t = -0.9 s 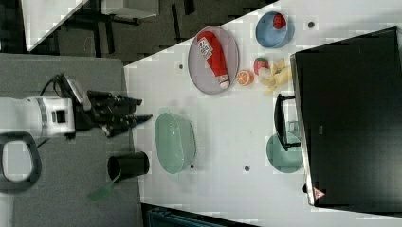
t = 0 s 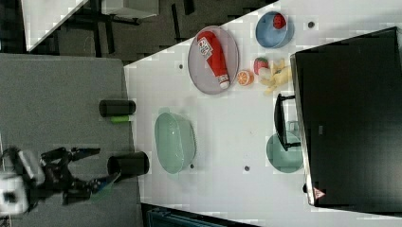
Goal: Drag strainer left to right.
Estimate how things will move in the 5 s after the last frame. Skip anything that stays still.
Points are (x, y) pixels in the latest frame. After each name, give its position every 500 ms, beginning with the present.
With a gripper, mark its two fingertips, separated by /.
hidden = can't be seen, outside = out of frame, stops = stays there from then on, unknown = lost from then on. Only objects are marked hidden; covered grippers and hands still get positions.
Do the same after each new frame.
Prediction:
green oval strainer: (175, 142) (175, 142) (175, 142) (175, 142) (175, 142) (176, 142) (179, 140) (186, 140) (195, 140) (205, 140) (219, 140)
black robot gripper: (100, 151)/(120, 174) (118, 145)/(129, 167) (136, 140)/(141, 161) (152, 134)/(156, 157) (168, 129)/(172, 153) (179, 125)/(183, 151) (184, 123)/(186, 149) (191, 122)/(193, 149) (201, 123)/(203, 150) (212, 123)/(213, 151) (228, 121)/(229, 151)

